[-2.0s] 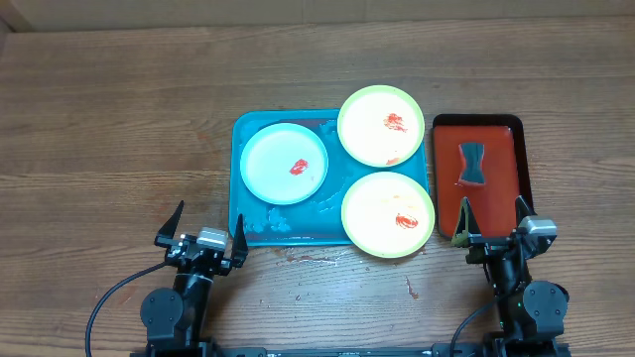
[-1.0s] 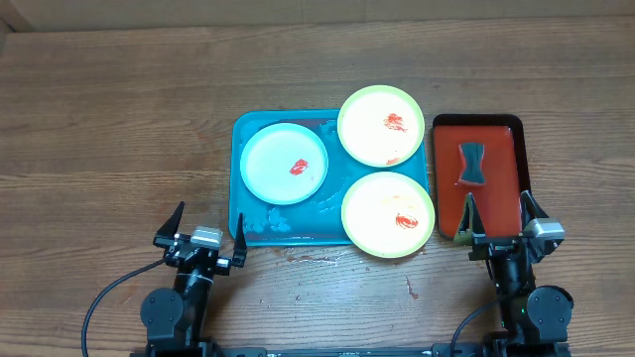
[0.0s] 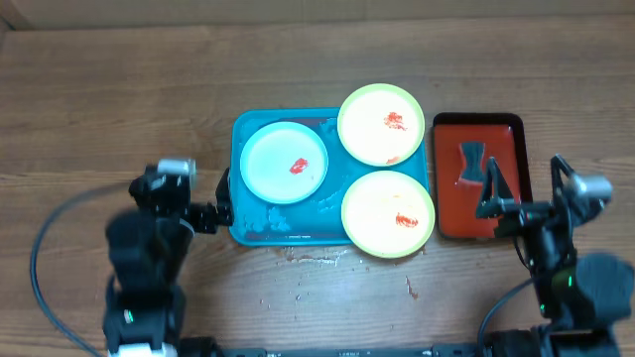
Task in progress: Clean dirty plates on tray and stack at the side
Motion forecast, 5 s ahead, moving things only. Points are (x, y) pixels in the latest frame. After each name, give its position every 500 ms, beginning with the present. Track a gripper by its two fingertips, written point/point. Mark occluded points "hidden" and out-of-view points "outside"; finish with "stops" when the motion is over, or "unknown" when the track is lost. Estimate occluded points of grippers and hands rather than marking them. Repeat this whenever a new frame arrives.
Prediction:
robot's left gripper: (170, 164)/(226, 170) (197, 123)/(249, 127) (222, 146)/(259, 147) (235, 161)/(257, 160) (249, 161)/(249, 161) (250, 161)/(250, 161) stops
robot's right gripper: (488, 159)/(549, 158) (468, 129)/(523, 133) (457, 133)/(501, 142) (457, 136)/(499, 145) (467, 136)/(503, 146) (490, 136)/(526, 152) (477, 158)/(495, 165) (469, 155)/(487, 161) (469, 156)/(489, 161) (460, 167)/(477, 170) (469, 170)/(470, 170)

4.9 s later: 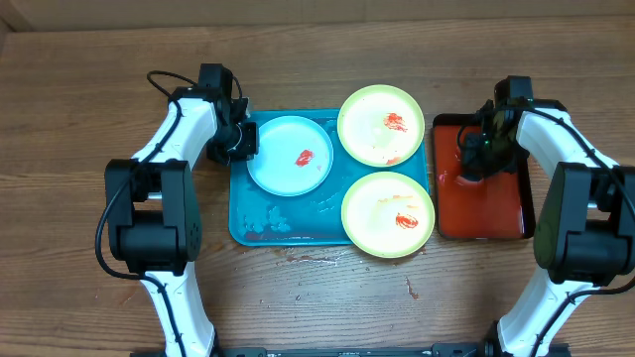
dark green and pink sponge: (472, 165) (475, 161) (383, 111) (327, 140) (294, 158) (306, 153) (311, 156) (301, 162) (296, 161) (301, 150) (304, 143)
robot's right gripper: (469, 169)/(470, 169) (475, 162)/(475, 162) (380, 113)/(381, 113) (308, 147)/(308, 147) (286, 160)/(286, 160) (313, 133)/(313, 133) (316, 147)/(316, 147) (300, 163)/(300, 163) (303, 175)/(303, 175) (328, 141)/(328, 141) (305, 139)/(305, 139)

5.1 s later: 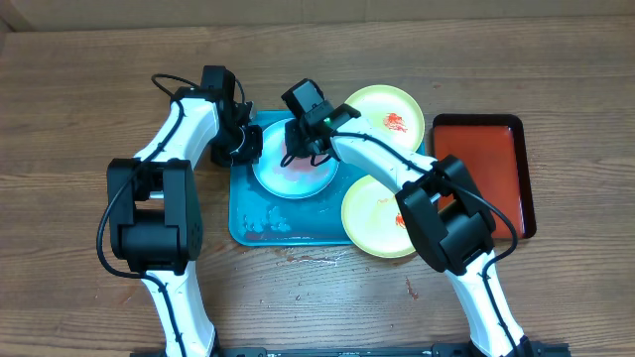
light blue plate: (295, 158) (287, 155) (280, 152) (273, 149) (268, 139) (265, 116) (261, 109) (269, 122) (221, 130) (173, 138) (166, 148)
dark green and pink sponge: (303, 147) (357, 125) (411, 103) (447, 92) (452, 95) stops
robot's left gripper: (256, 161)/(256, 161) (256, 161)/(256, 161) (236, 148)/(236, 148) (237, 144)/(238, 144) (236, 131)/(236, 131) (244, 112)/(244, 112) (244, 108)/(244, 108) (245, 120)/(245, 120) (213, 141)/(213, 141) (132, 156)/(132, 156) (139, 193)/(140, 193)
robot's right gripper: (301, 144)/(301, 144) (318, 146)/(318, 146) (418, 94)/(418, 94) (447, 97)/(447, 97) (453, 99)/(453, 99) stops

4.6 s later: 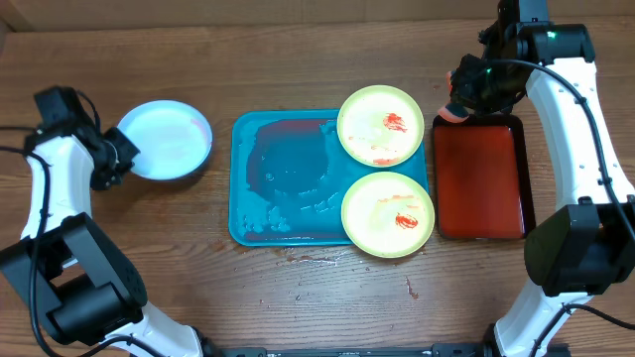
light blue plate: (164, 140) (166, 150) (169, 160) stops
yellow-green plate: (381, 126) (381, 126) (381, 126) (381, 126) (382, 126) (383, 126) (384, 129) (360, 134) (317, 140) (299, 148) (297, 158)
dark green and pink sponge: (454, 96) (454, 96) (454, 95) (454, 95) (454, 95) (454, 95) (454, 95) (441, 93) (418, 90) (367, 111) (297, 149)
robot's left gripper: (128, 166)/(128, 166) (137, 197)/(141, 193) (141, 190)/(166, 175) (240, 106)/(272, 103) (335, 120)/(362, 118) (338, 124)/(356, 123) (339, 127)/(348, 127) (346, 124)/(347, 124) (294, 140)/(294, 140) (256, 162)/(257, 162) (258, 167)/(258, 167)
robot's right gripper: (456, 101)/(456, 101) (456, 101)/(456, 101) (456, 99)/(456, 99) (456, 99)/(456, 99) (456, 99)/(456, 99) (456, 100)/(456, 100) (456, 100)/(456, 100) (456, 100)/(456, 100) (445, 97)/(445, 97) (338, 116)/(338, 116) (296, 150)/(297, 150)

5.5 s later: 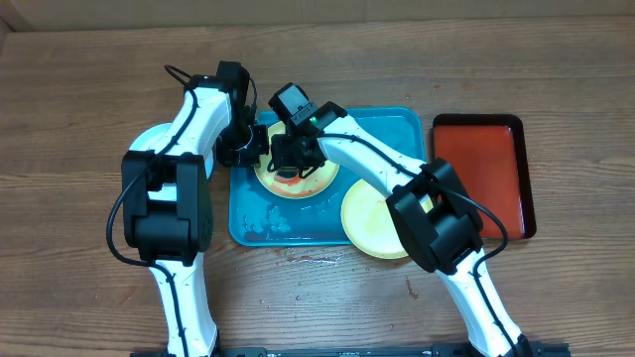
dark green and pink sponge: (286, 163) (313, 148) (314, 154) (316, 161) (318, 161) (313, 139) (302, 143) (308, 163) (320, 139) (305, 141) (295, 165)
robot's right gripper: (288, 164)/(288, 164) (320, 145)/(320, 145) (317, 133)/(317, 133) (292, 180)/(292, 180) (330, 166)/(330, 166) (320, 134)/(320, 134) (292, 156)/(292, 156) (317, 171)/(317, 171) (330, 136)/(330, 136) (305, 141)/(305, 141) (293, 183)/(293, 183)

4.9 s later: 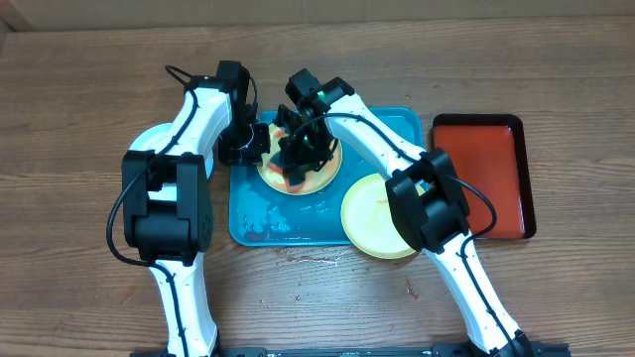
yellow-green plate: (300, 155) (296, 153) (283, 149) (280, 153) (277, 139) (273, 107) (278, 93) (292, 105) (283, 128) (221, 134) (161, 155)
dark green and pink sponge: (291, 170) (319, 136) (376, 72) (439, 47) (512, 35) (509, 88) (493, 141) (488, 151) stops
robot's left gripper: (260, 165)/(260, 165) (260, 163)/(260, 162) (239, 144)/(240, 144) (241, 145)/(241, 145) (243, 128)/(243, 128) (255, 99)/(255, 99) (255, 92)/(255, 92) (257, 89)/(257, 89) (264, 125)/(264, 125) (154, 136)/(155, 136) (129, 184)/(129, 184)
robot's right gripper: (289, 177)/(289, 177) (315, 137)/(315, 137) (382, 74)/(382, 74) (447, 51)/(447, 51) (519, 38)/(519, 38) (514, 92)/(514, 92) (491, 142)/(492, 142) (488, 149)/(488, 150) stops

